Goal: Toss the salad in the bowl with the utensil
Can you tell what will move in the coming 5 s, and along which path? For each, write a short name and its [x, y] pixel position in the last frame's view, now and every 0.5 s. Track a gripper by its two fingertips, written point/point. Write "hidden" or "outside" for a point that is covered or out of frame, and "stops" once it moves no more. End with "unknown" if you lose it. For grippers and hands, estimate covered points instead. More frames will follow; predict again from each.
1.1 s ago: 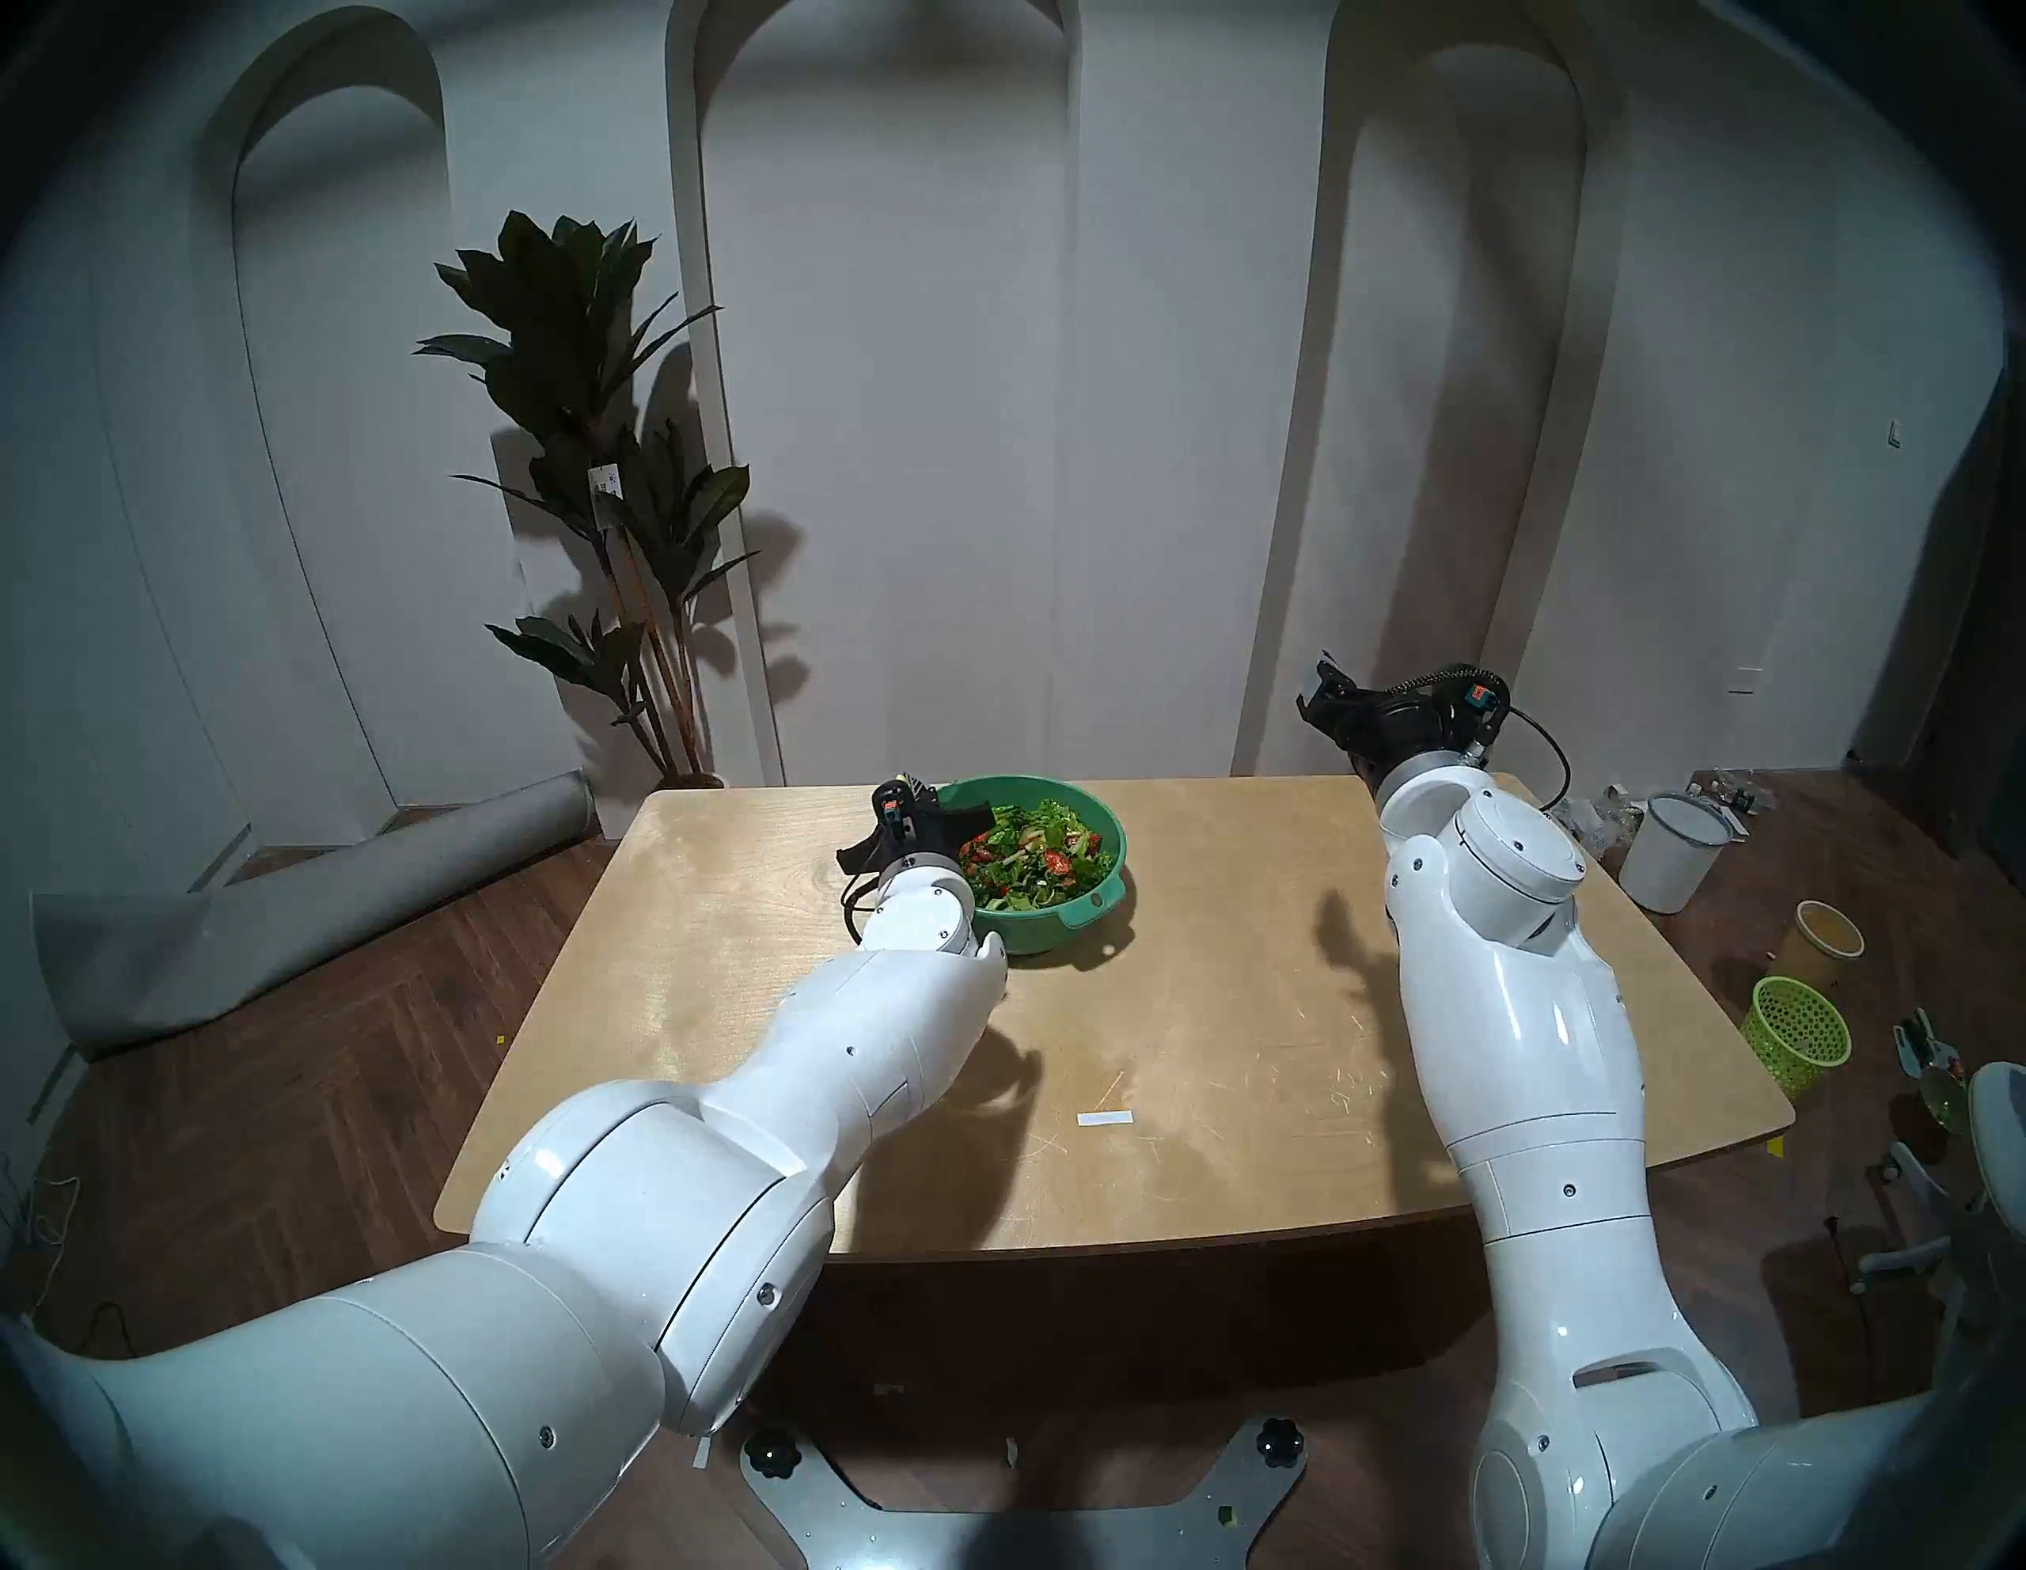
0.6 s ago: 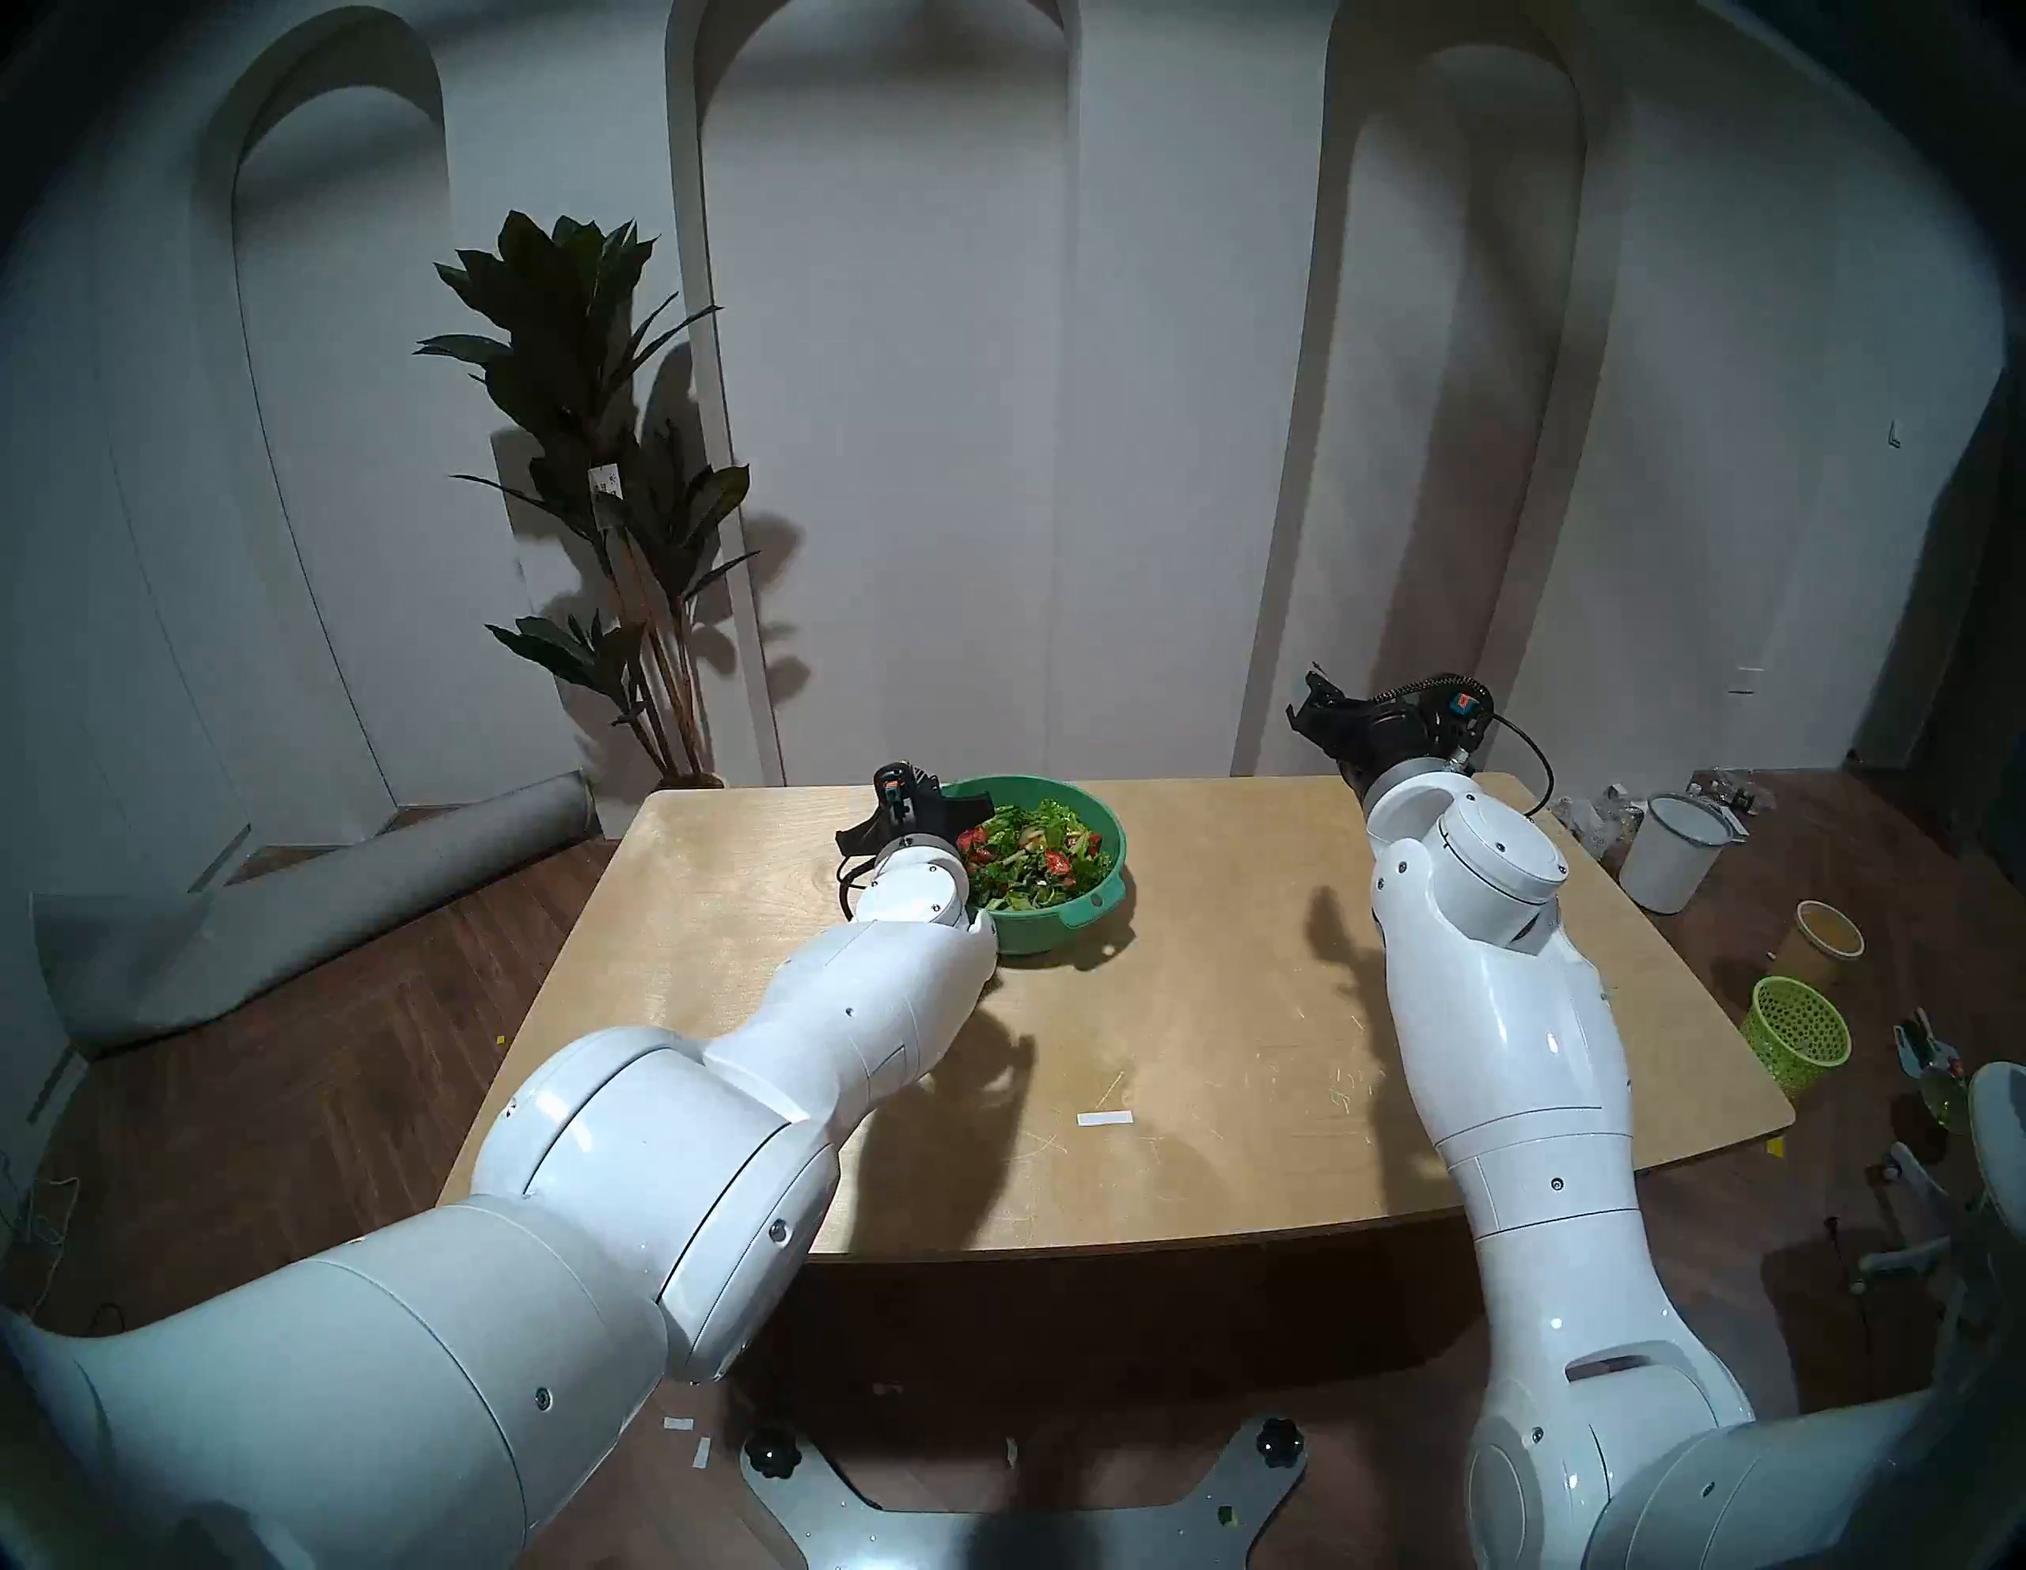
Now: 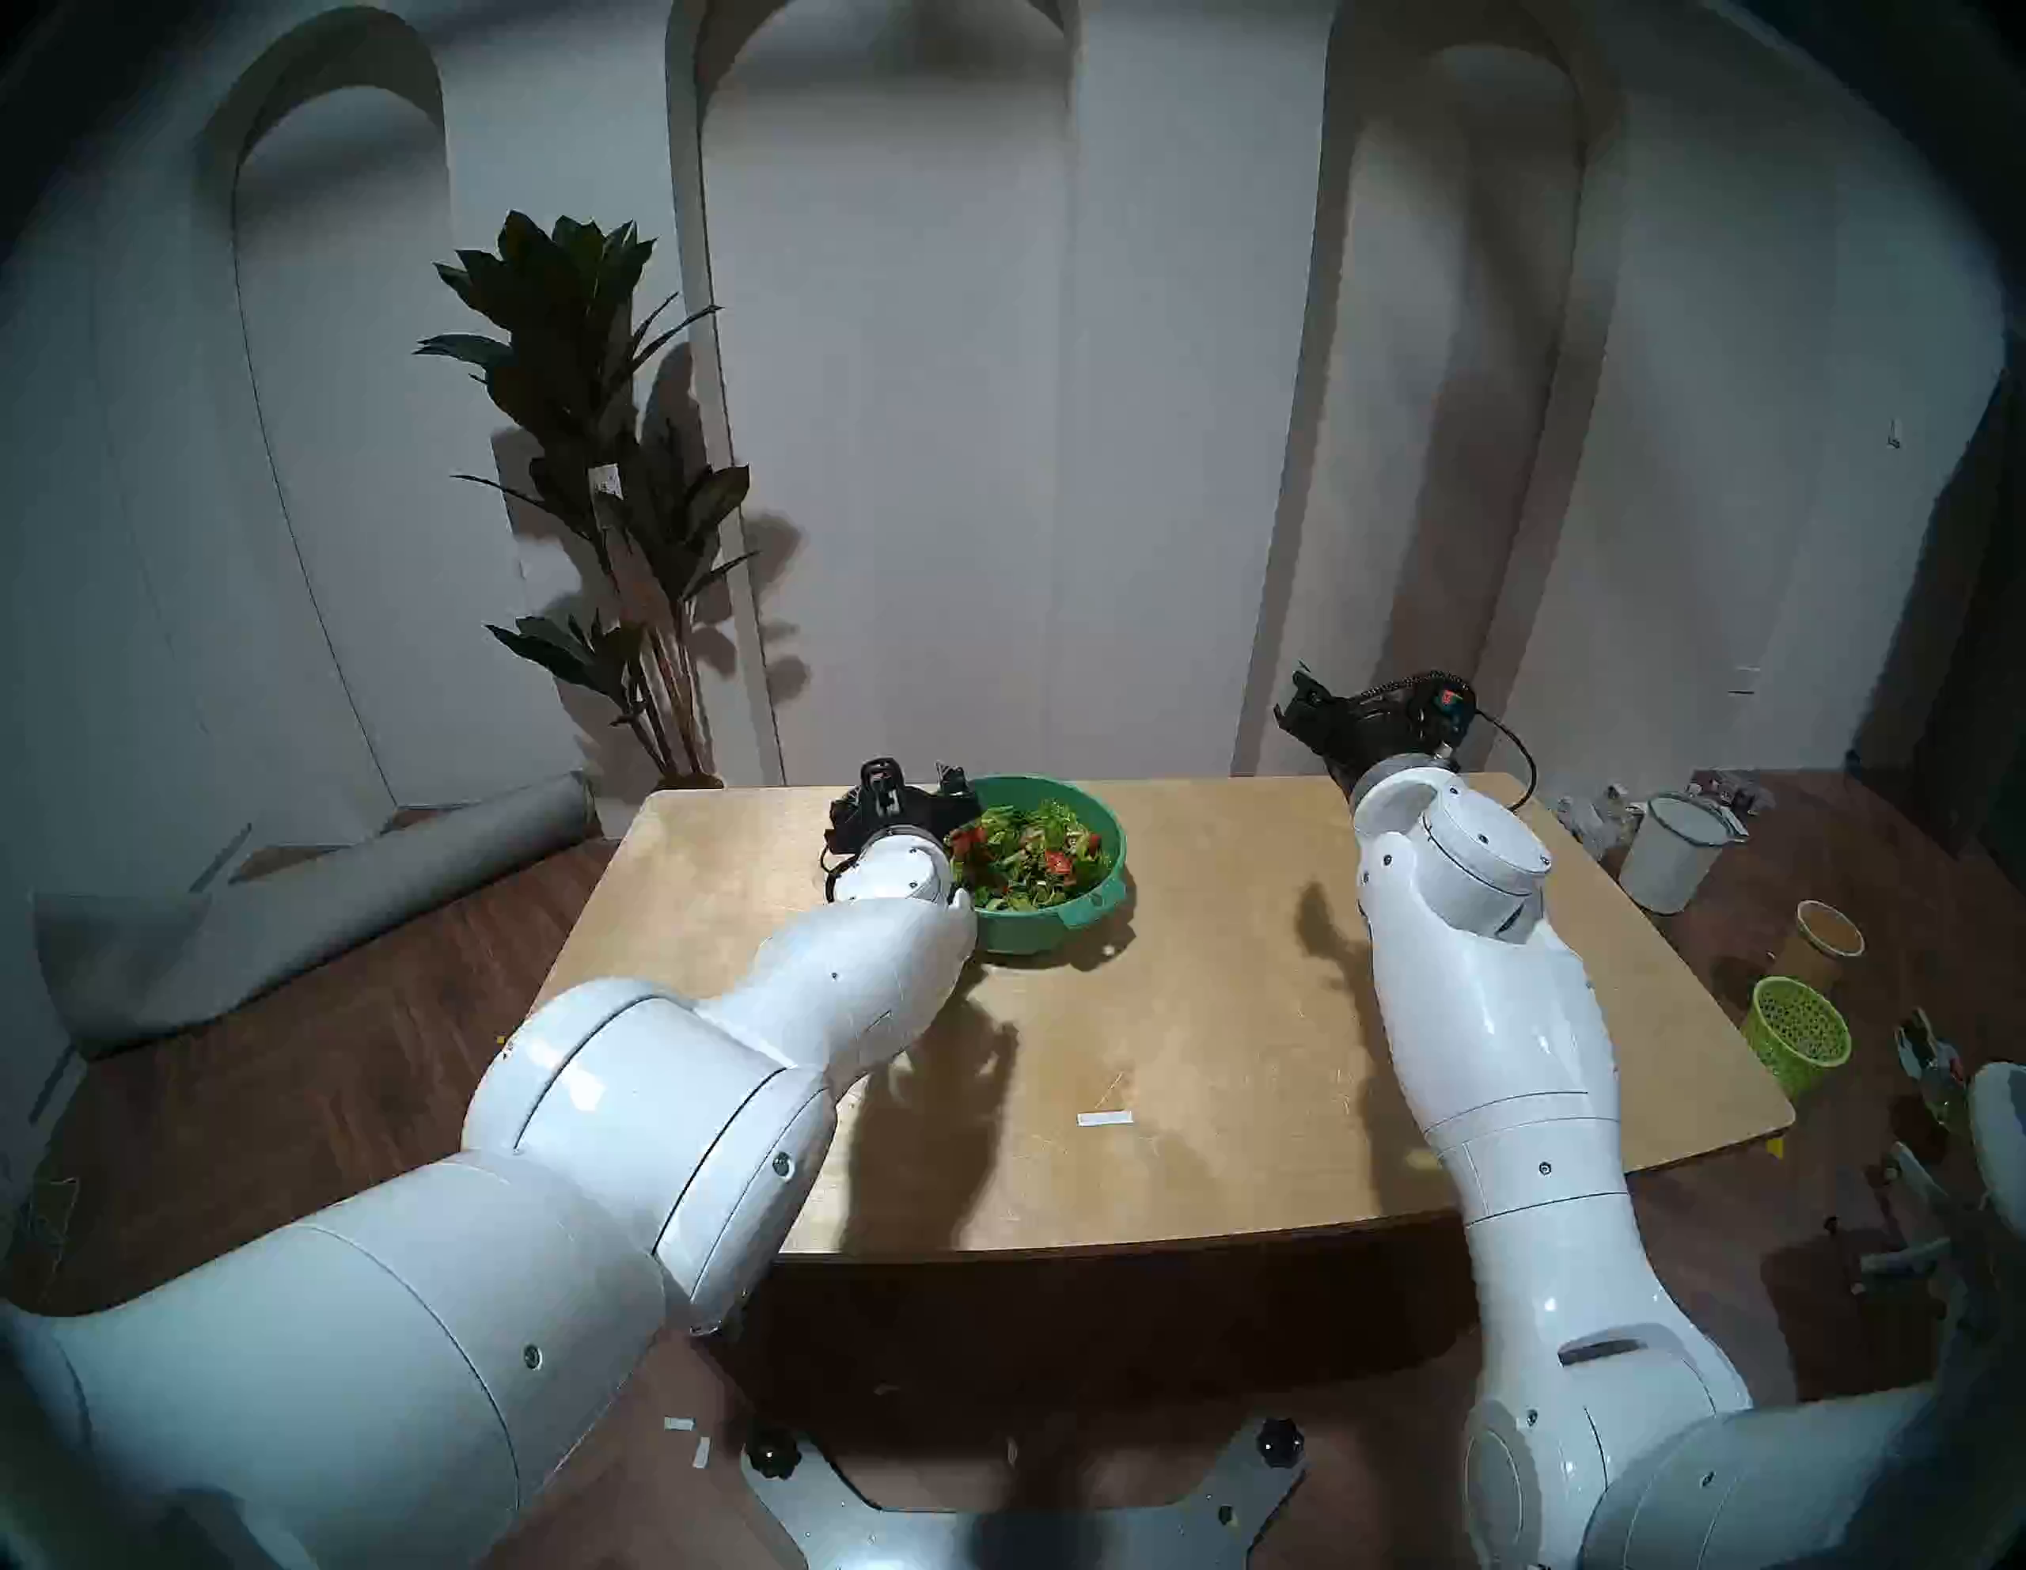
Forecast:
robot's left gripper: [882, 778]/[906, 771] [841, 765]/[913, 748] [815, 709]/[887, 690] [822, 594]/[899, 576] [776, 564]/[858, 556] [693, 605]/[776, 609] [672, 597]/[756, 610] [677, 584]/[763, 604] [684, 590]/[771, 619] [699, 592]/[785, 630] [706, 604]/[792, 649]
robot's right gripper: [1362, 694]/[1286, 666] [1358, 695]/[1283, 667] [1356, 697]/[1281, 669] [1355, 695]/[1280, 668] [1348, 660]/[1270, 637] [1344, 631]/[1264, 616] [1349, 634]/[1269, 623] [1338, 635]/[1258, 628] stops

